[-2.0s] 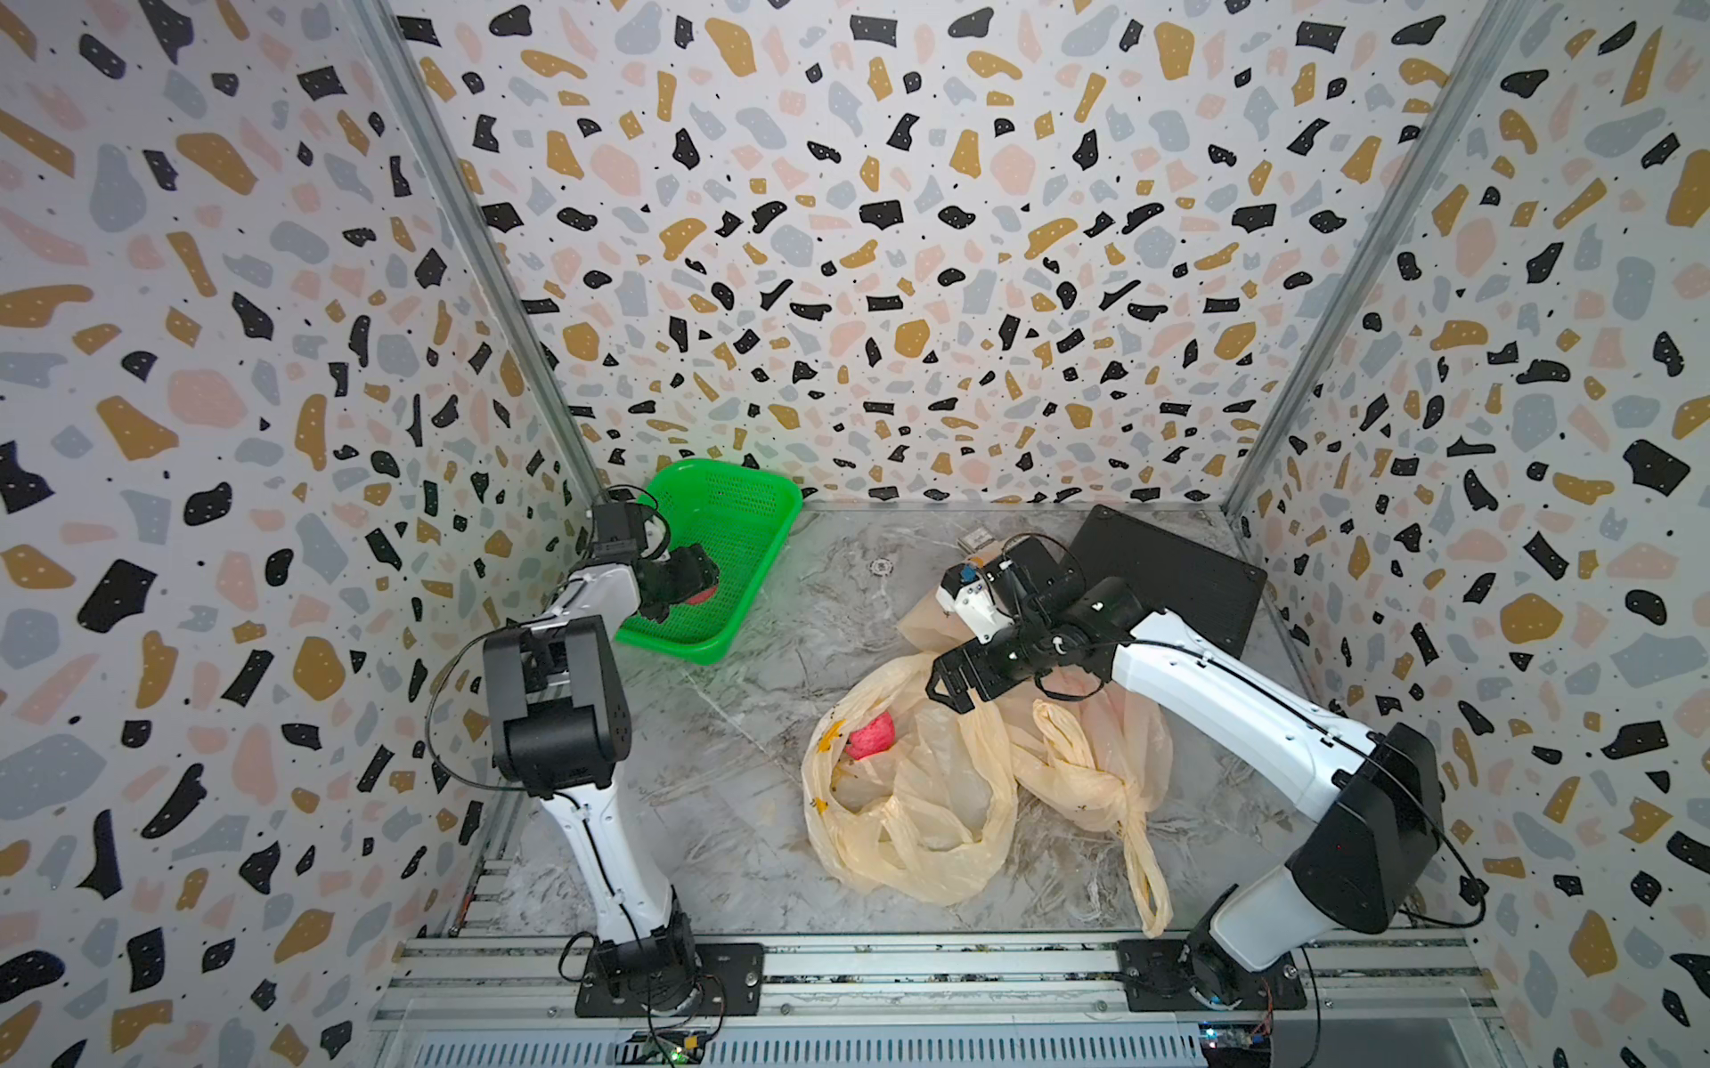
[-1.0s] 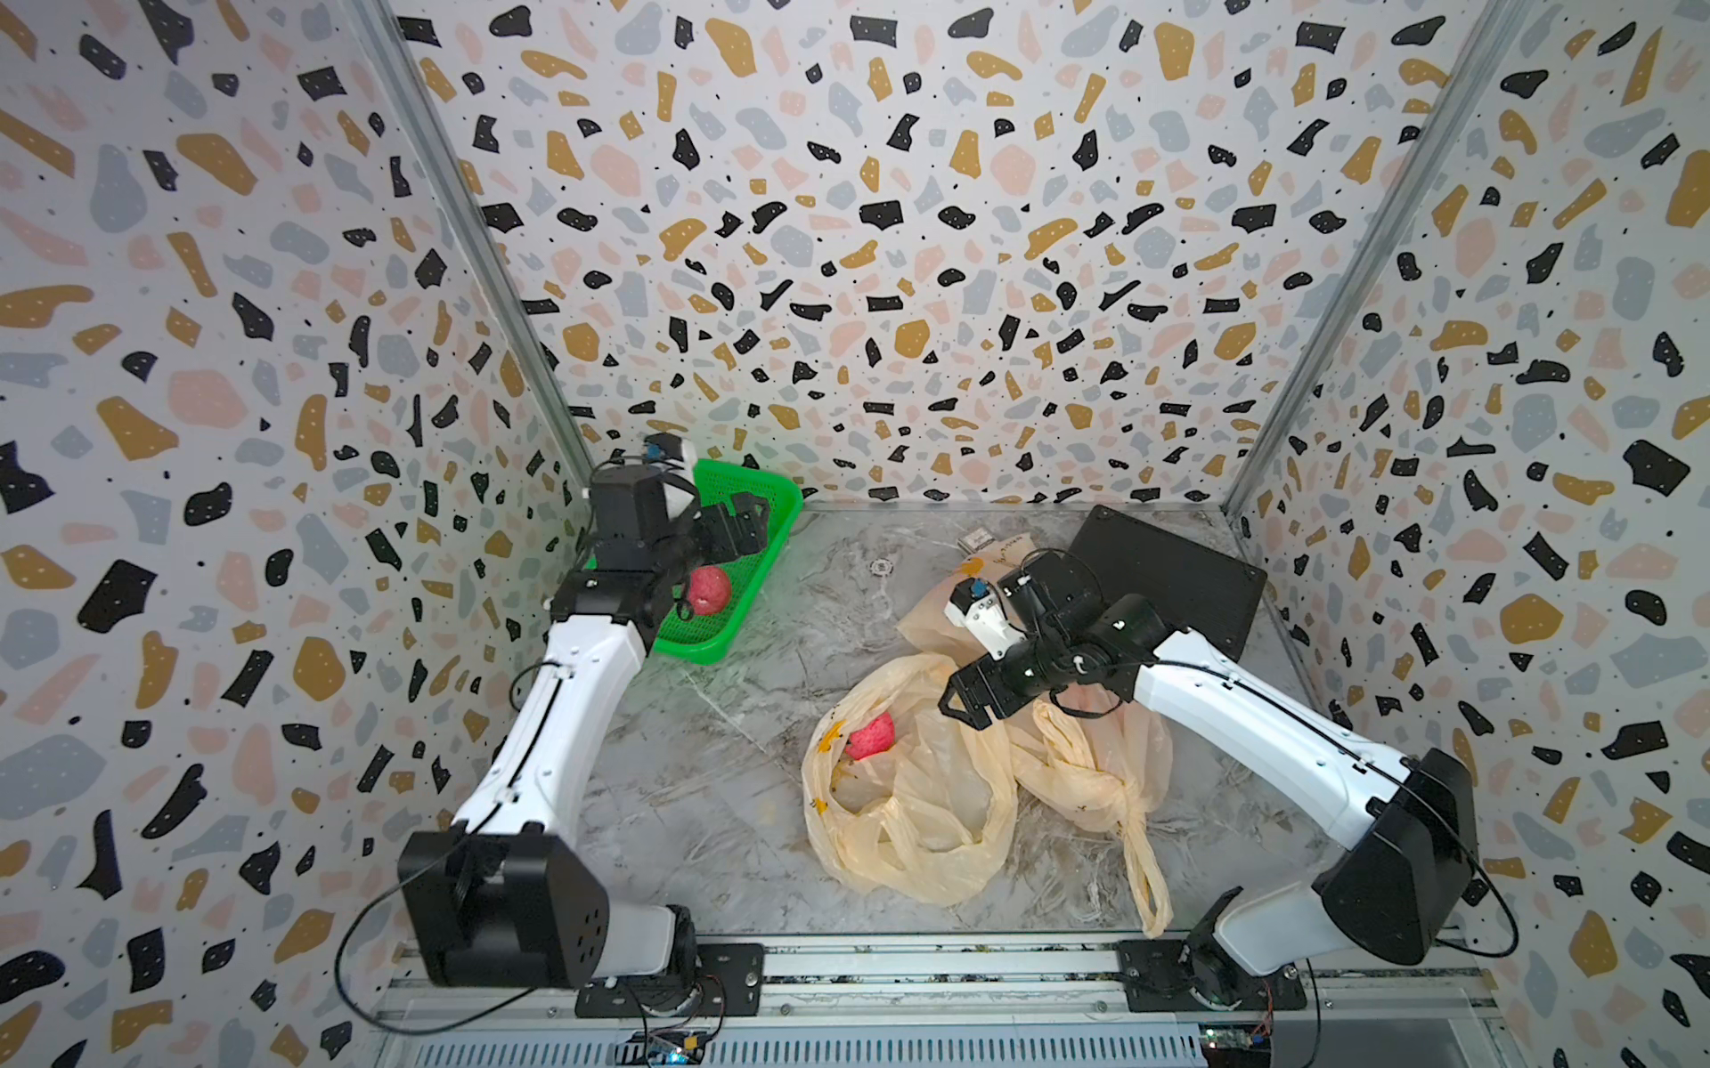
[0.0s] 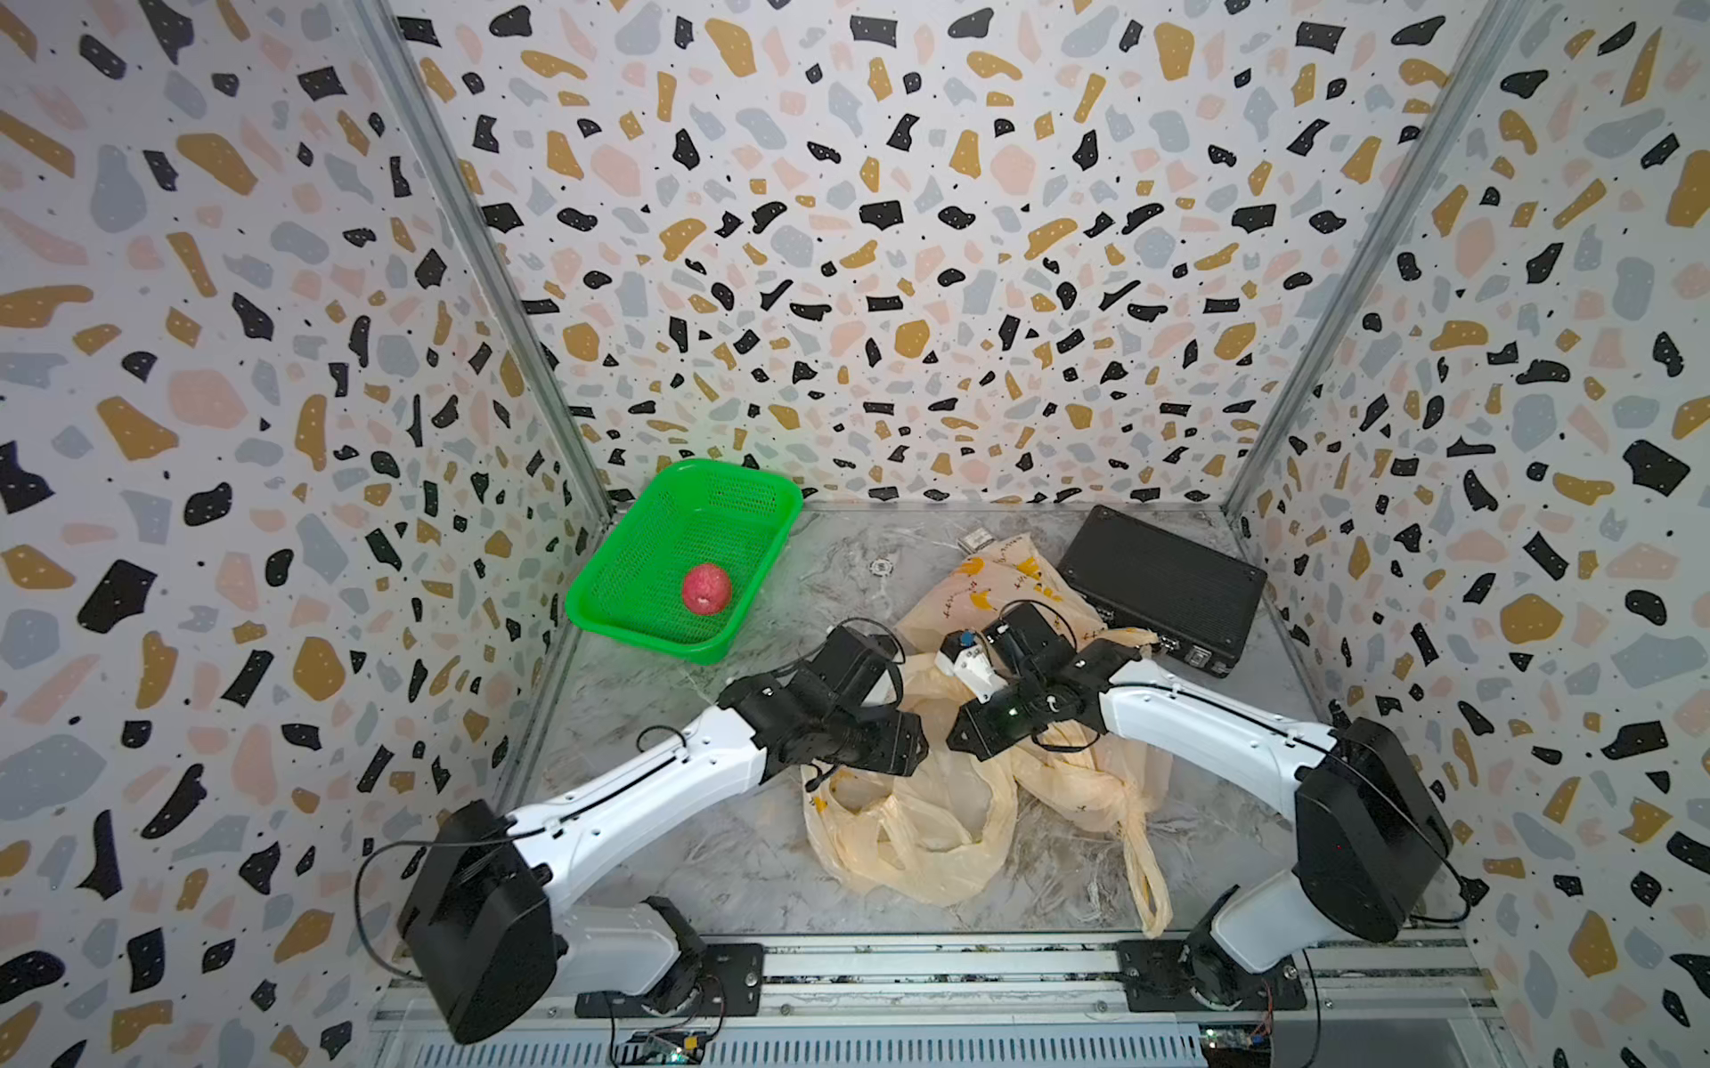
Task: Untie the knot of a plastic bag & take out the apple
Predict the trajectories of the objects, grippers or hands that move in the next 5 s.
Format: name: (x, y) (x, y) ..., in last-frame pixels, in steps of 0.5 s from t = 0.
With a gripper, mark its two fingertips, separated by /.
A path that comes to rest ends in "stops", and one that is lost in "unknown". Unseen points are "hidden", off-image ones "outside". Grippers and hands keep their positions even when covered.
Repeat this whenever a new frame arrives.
beige plastic bag: (911, 780) (898, 780) (876, 772) (868, 766) (866, 762) (866, 760) (865, 758) (861, 754) stops
robot's left gripper: (878, 742)/(925, 750) (845, 728)/(905, 734) (832, 720)/(894, 723) (822, 693)/(884, 691) (826, 688)/(878, 684) (843, 699)/(894, 702) (838, 713)/(892, 724) (819, 700)/(883, 697) (824, 682)/(882, 670) (832, 679)/(874, 672) (844, 686)/(886, 689)
robot's right gripper: (948, 743)/(952, 741) (953, 769)/(953, 769) (956, 780)/(956, 780) (955, 787)/(955, 787) (953, 789)/(953, 789) (948, 779)/(948, 779) (946, 772)/(946, 772) stops

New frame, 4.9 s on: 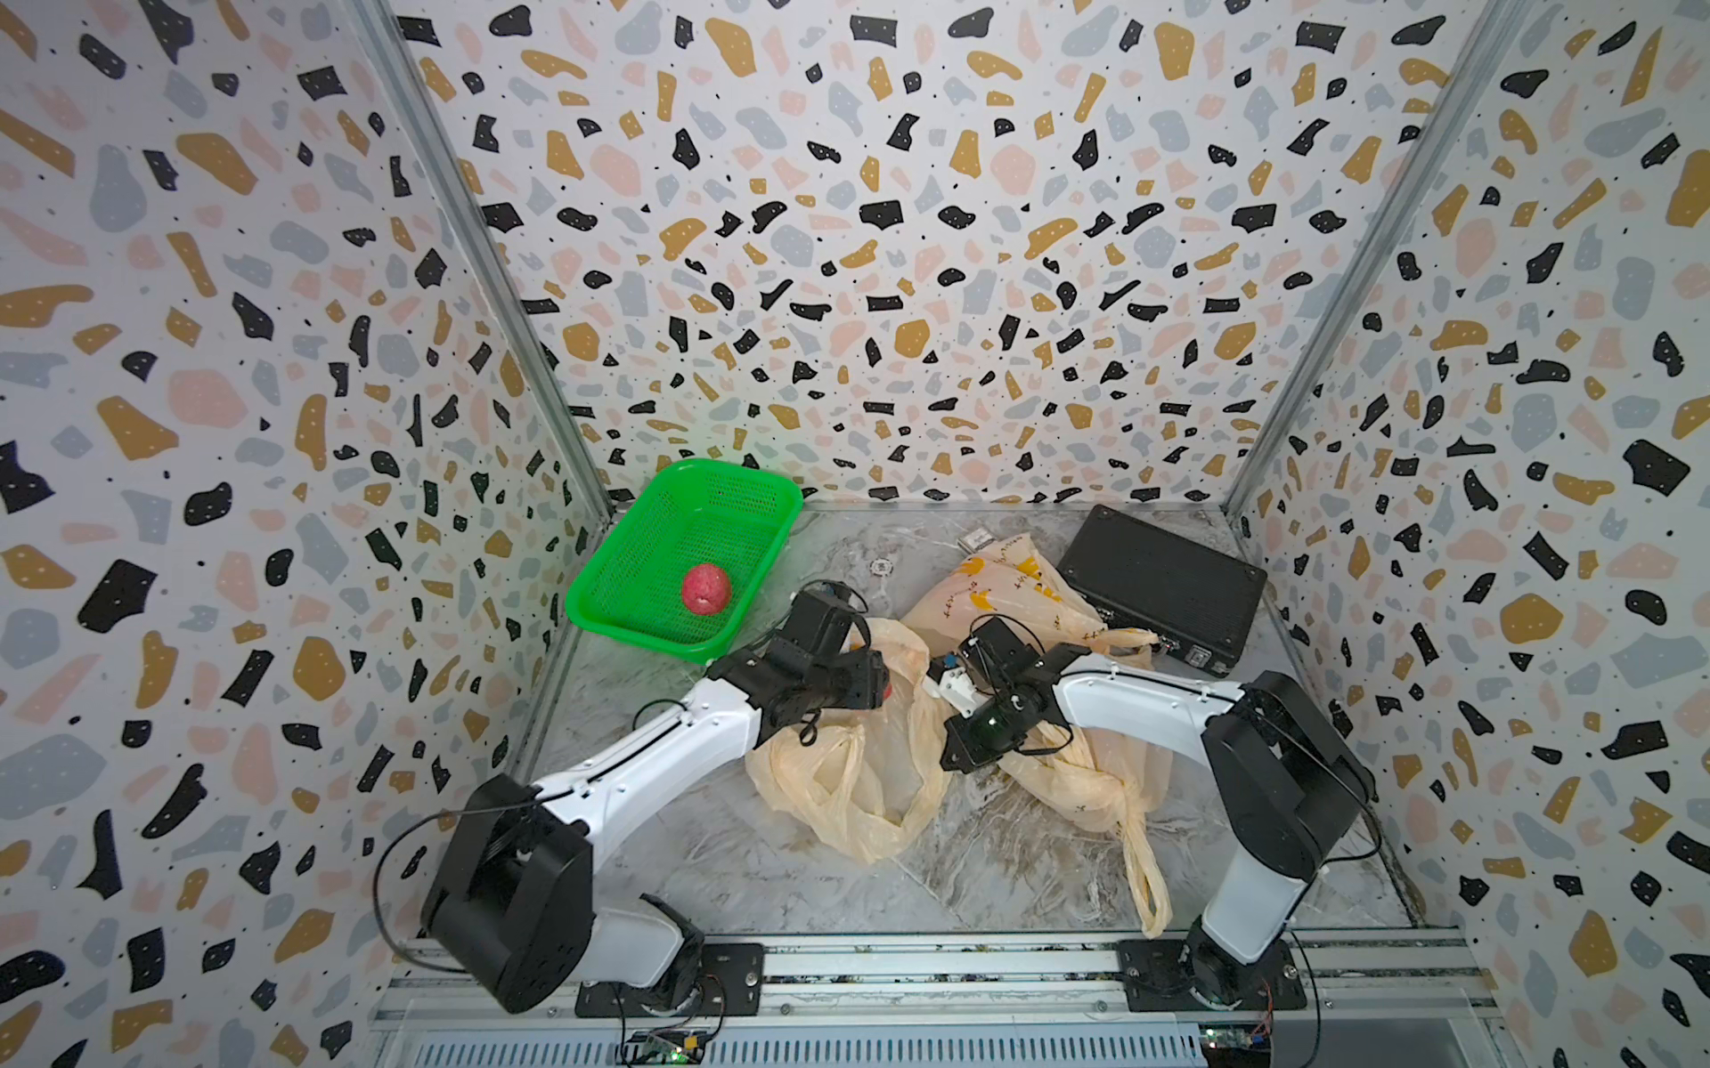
red apple: hidden (887, 718) (788, 582) (715, 575) (691, 592) (687, 617) (685, 625) hidden (684, 625) stops
beige plastic bag: (850, 745) (850, 756) (847, 756) (847, 756) (847, 756) (847, 756) (847, 756) (847, 756) (833, 785) (813, 825) (810, 833)
beige plastic bag with yellow print: (999, 606) (999, 606) (999, 606) (999, 606) (999, 606) (999, 606) (999, 606) (999, 606) (989, 607) (975, 608) (968, 626)
robot's left gripper: (840, 675)/(883, 676) (863, 707)/(897, 711) (760, 584)/(798, 576) (678, 574)/(715, 557) (663, 597)/(700, 580) (661, 617)/(704, 598) (659, 569)/(721, 546) (860, 581)/(915, 582) (843, 682)/(898, 684) (811, 662)/(873, 670) (851, 629)/(906, 654)
robot's right gripper: (942, 766)/(942, 766) (941, 766)/(941, 766) (934, 755)/(943, 751) (923, 748)/(956, 729) (917, 744)/(962, 717) (914, 738)/(959, 711) (921, 707)/(969, 680) (1018, 615)/(1080, 602) (1045, 630)/(1102, 623) (1038, 635)/(1038, 635) (1014, 591)/(1014, 591)

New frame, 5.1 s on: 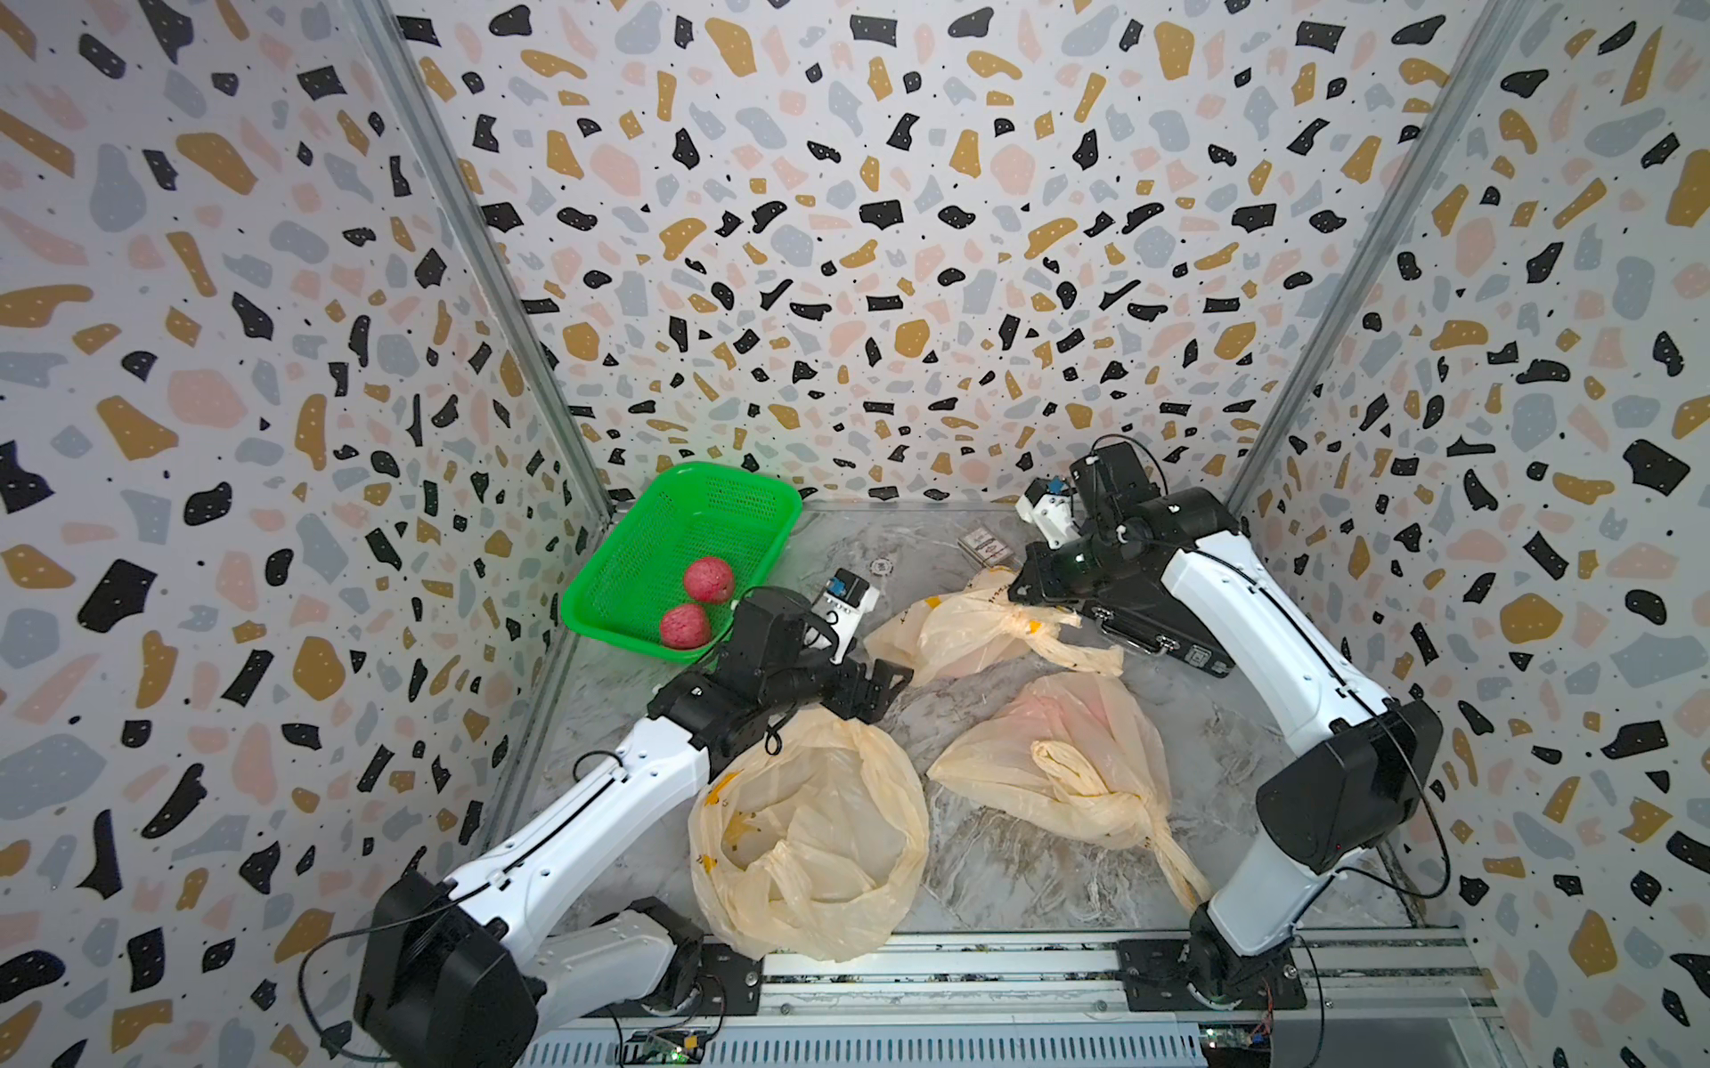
beige plastic bag with yellow print: (967, 630) (961, 651) (957, 659) (955, 663) (948, 671) (942, 677) (935, 685) (932, 678) (931, 672) (929, 663) (927, 658)
robot's left gripper: (859, 643)/(910, 674) (906, 651)/(949, 699) (907, 618)/(952, 668) (939, 648)/(947, 658) (927, 653)/(928, 654) (919, 656)/(920, 657) (918, 657)/(919, 658) (921, 651)/(922, 652) (907, 641)/(907, 642) (858, 637)/(858, 637) (865, 608)/(901, 635)
robot's right gripper: (1010, 595)/(1010, 595) (974, 626)/(974, 626) (965, 628)/(965, 628) (960, 628)/(969, 629) (987, 583)/(1021, 586) (985, 653)/(1006, 651) (979, 679)/(1003, 661) (974, 685)/(999, 658) (983, 651)/(983, 651) (1017, 653)/(1017, 653) (1010, 633)/(1011, 633)

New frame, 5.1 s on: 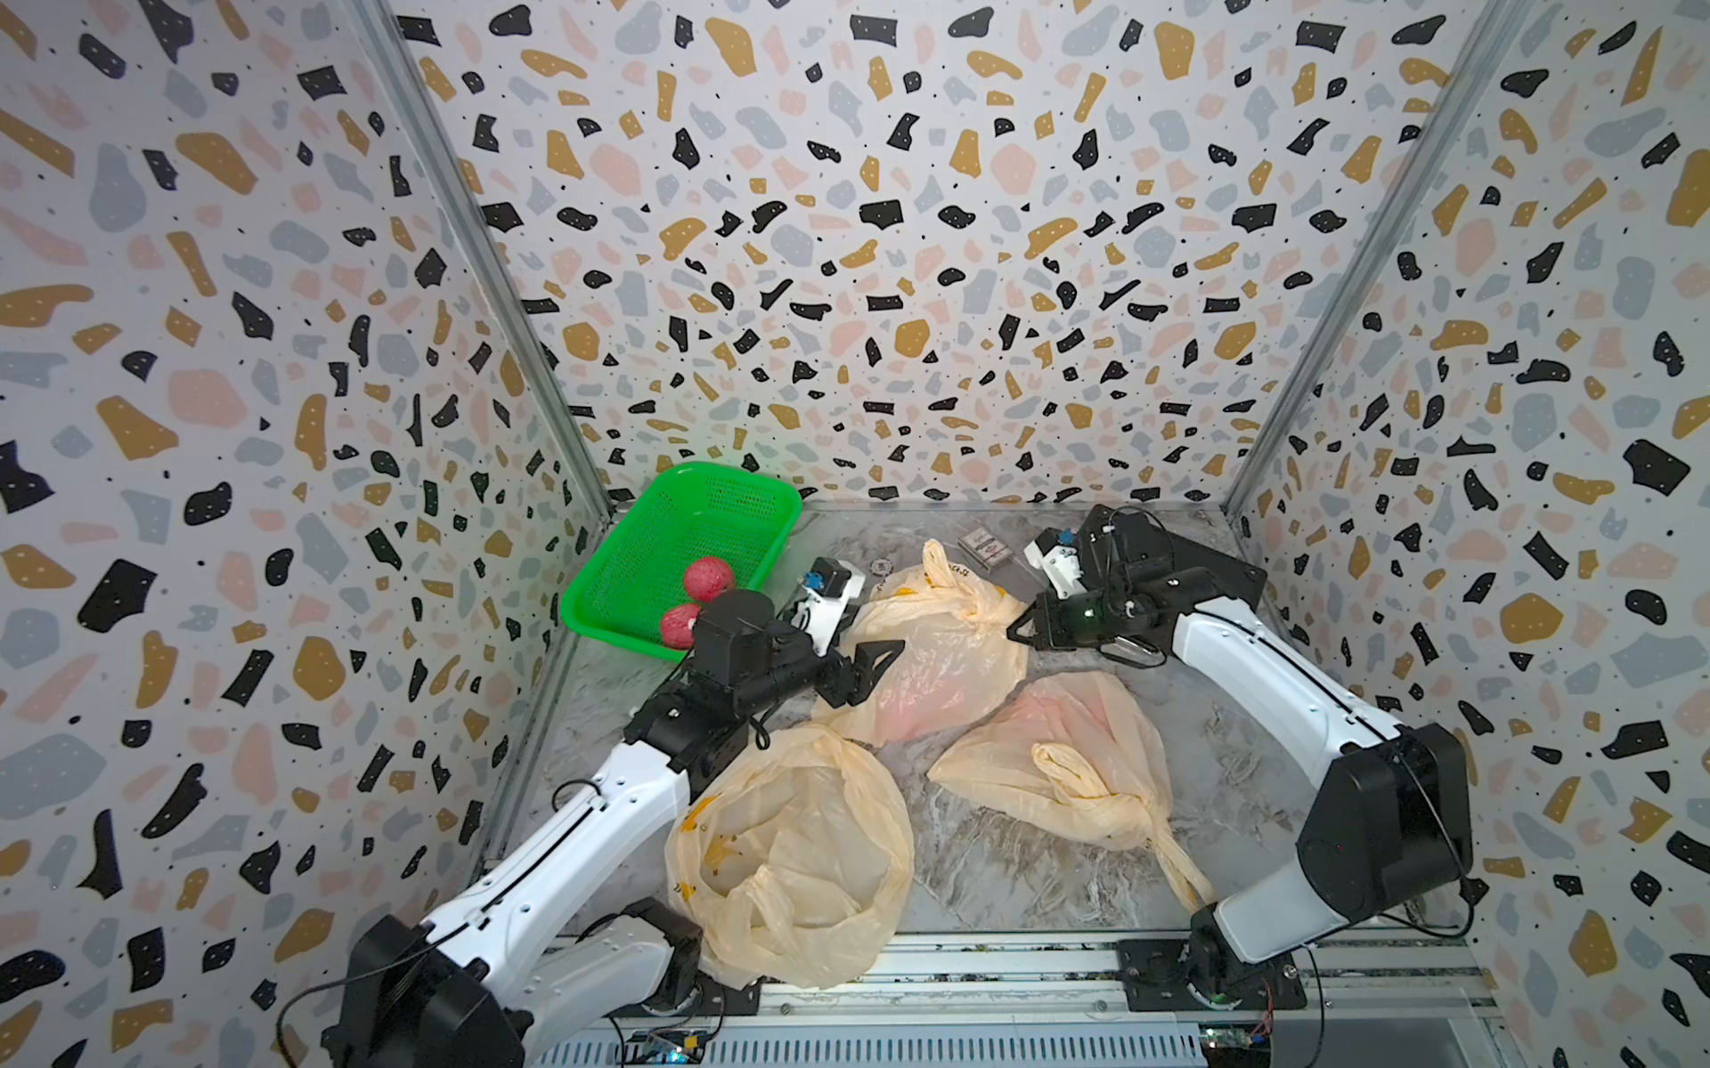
robot's left gripper: (864, 612)/(902, 644) (852, 600)/(893, 646) (899, 586)/(933, 638) (909, 601)/(910, 602) (830, 584)/(830, 585) (858, 570)/(859, 570) (835, 585)/(854, 591) (893, 607)/(911, 615) (905, 608)/(950, 606) (917, 604)/(954, 599) (945, 609)/(946, 609)
robot's right gripper: (1010, 632)/(1010, 632) (1008, 640)/(1008, 640) (1005, 646)/(1006, 646) (1013, 651)/(1013, 651) (1013, 662)/(1032, 667) (951, 603)/(986, 589) (996, 612)/(997, 612) (989, 601)/(989, 601) (978, 619)/(978, 619) (974, 629)/(974, 629) (964, 619)/(980, 618)

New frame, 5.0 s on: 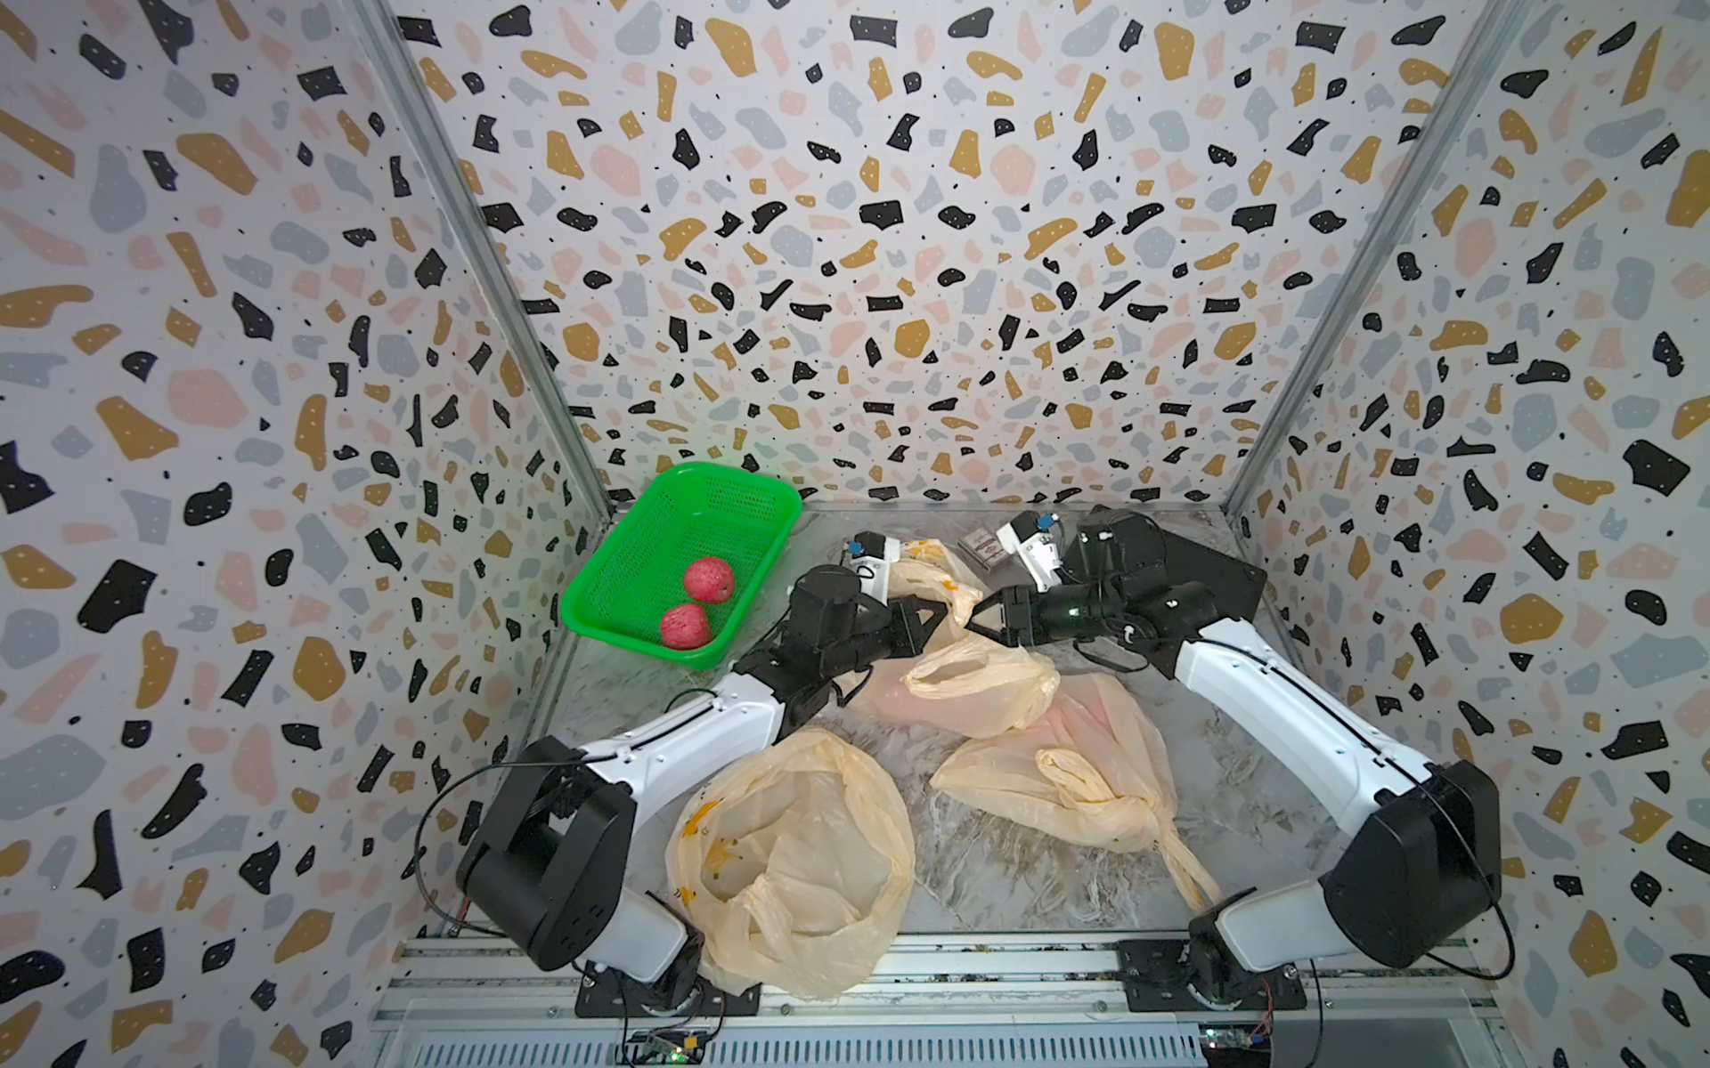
beige plastic bag with yellow print: (951, 657) (949, 659) (949, 627) (934, 630) (928, 634) (922, 638) (919, 642) (917, 645) stops
robot's left gripper: (945, 609)/(946, 609) (935, 619)/(936, 619) (831, 635)/(832, 635) (794, 665)/(795, 665) (771, 632)/(821, 627) (835, 590)/(893, 625) (859, 594)/(910, 643) (860, 591)/(877, 605) (866, 573)/(867, 573) (864, 550)/(865, 550) (799, 558)/(800, 557)
robot's right gripper: (962, 617)/(980, 616) (947, 602)/(956, 602) (1046, 578)/(1046, 578) (1053, 601)/(1053, 601) (1038, 605)/(1038, 605) (1016, 607)/(1016, 607) (1008, 605)/(1008, 605) (997, 615)/(997, 615) (980, 611)/(1023, 602) (940, 595)/(949, 586) (949, 646)/(949, 646)

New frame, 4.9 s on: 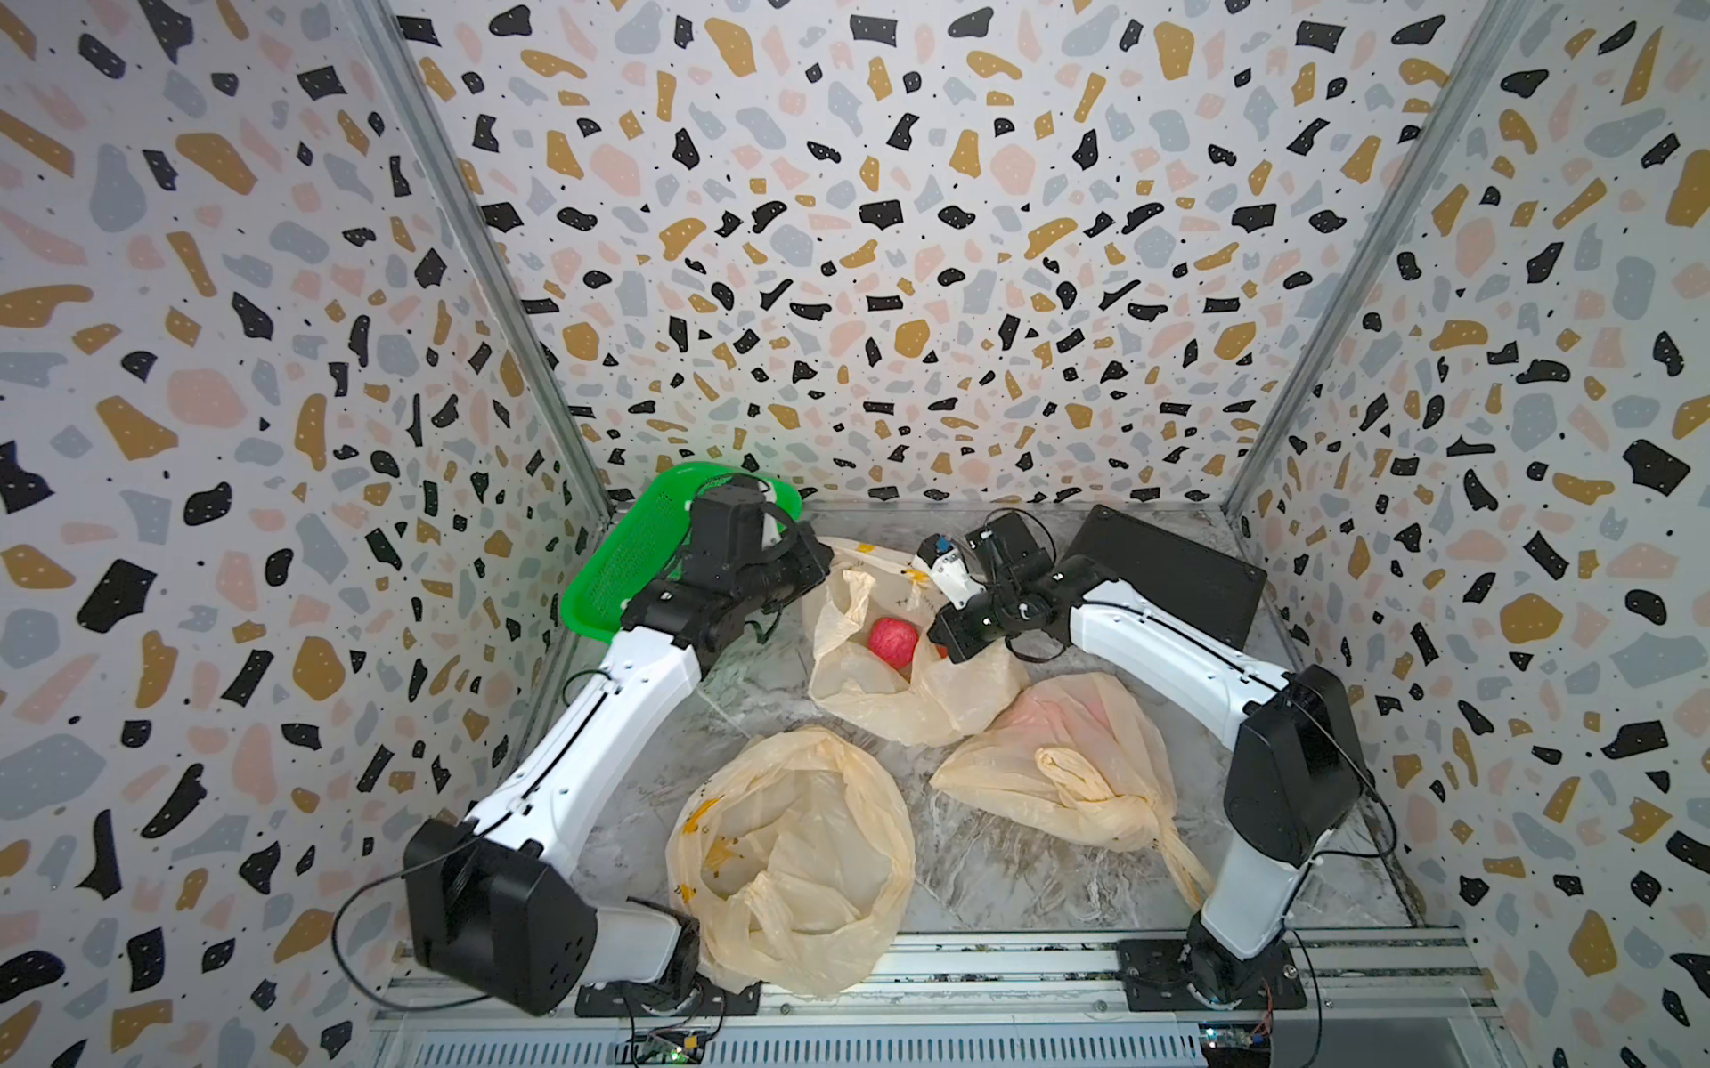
red apple: (892, 641) (932, 639) (924, 649) (916, 633) (922, 622) (906, 633) (906, 643) (895, 654) hidden hidden hidden
robot's left gripper: (828, 551)/(829, 550) (771, 613)/(772, 612) (777, 648)/(794, 634) (792, 553)/(811, 552) (939, 626)/(946, 628) (864, 630)/(877, 632) (880, 635)/(892, 637) (877, 688)/(882, 690) (877, 730)/(880, 731) (872, 745)/(876, 746) (892, 641)/(913, 648)
robot's right gripper: (931, 634)/(932, 634) (1012, 660)/(1012, 660) (995, 672)/(1019, 669) (976, 658)/(1004, 652) (961, 642)/(973, 640) (960, 656)/(961, 655) (964, 676)/(967, 676) (911, 629)/(932, 628) (921, 596)/(942, 599) (970, 575)/(991, 580) (944, 570)/(975, 569)

